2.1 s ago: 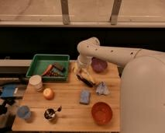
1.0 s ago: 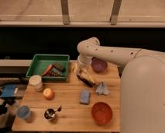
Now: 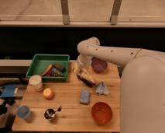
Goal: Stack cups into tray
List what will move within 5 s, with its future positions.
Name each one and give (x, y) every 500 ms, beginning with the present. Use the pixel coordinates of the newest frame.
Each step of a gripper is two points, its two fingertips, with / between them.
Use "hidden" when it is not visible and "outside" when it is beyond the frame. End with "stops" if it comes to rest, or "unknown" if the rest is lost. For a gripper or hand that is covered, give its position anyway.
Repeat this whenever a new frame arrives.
robot's right gripper: (76, 72)/(89, 70) (68, 73)/(80, 68) (49, 77)/(60, 68) (39, 84)/(49, 73) (39, 86)/(49, 75) (30, 96)/(39, 84) (23, 102)/(32, 90) (19, 107)/(28, 94) (18, 109)/(27, 96) (18, 113)/(27, 101) (21, 116)/(30, 104)

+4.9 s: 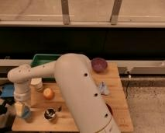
blue plastic cup: (24, 113) (22, 115) (21, 114) (20, 104) (29, 86) (32, 68) (32, 68) (35, 76) (34, 78) (31, 81) (31, 82)
white paper cup: (37, 83) (37, 83) (37, 83) (37, 83) (37, 83) (37, 83) (37, 83) (36, 83) (35, 83) (32, 85) (33, 86)
robot's right gripper: (20, 116)/(30, 104) (25, 113)/(29, 108) (24, 110)/(25, 109) (26, 100)/(26, 99) (35, 82)/(35, 81) (38, 65)/(39, 64) (38, 64)/(39, 63) (40, 71)/(41, 71) (39, 74)/(40, 74) (34, 78)/(38, 74) (31, 82)/(39, 74)

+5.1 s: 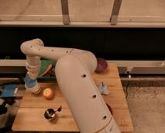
blue plastic cup: (31, 83) (34, 84) (34, 84) (33, 85) (32, 87) (29, 81) (27, 75) (30, 70) (35, 66) (39, 65) (40, 63)
white paper cup: (33, 86) (34, 86) (34, 86) (33, 86) (32, 87) (29, 81) (27, 76) (30, 71) (35, 66) (39, 66) (40, 63)
robot's right gripper: (31, 82)/(40, 74) (32, 83)/(40, 74) (33, 84)/(41, 75) (33, 85)/(40, 78) (36, 83)/(37, 81) (34, 80)/(35, 79) (30, 74)/(31, 72) (38, 62)/(39, 61) (40, 60)/(42, 59) (44, 61)/(45, 60) (46, 58)/(47, 57)

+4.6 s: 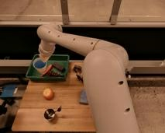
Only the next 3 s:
blue plastic cup: (40, 65) (40, 63) (39, 62) (38, 64) (37, 65) (36, 66) (35, 66)
white paper cup: (40, 66) (40, 63) (39, 63) (38, 65) (37, 66) (36, 67) (35, 68)
robot's right gripper: (46, 61)/(47, 60) (46, 58)/(47, 57) (45, 57)/(46, 56) (43, 59)/(44, 59) (40, 62)/(41, 61) (36, 65)/(44, 60) (35, 66)/(45, 59)

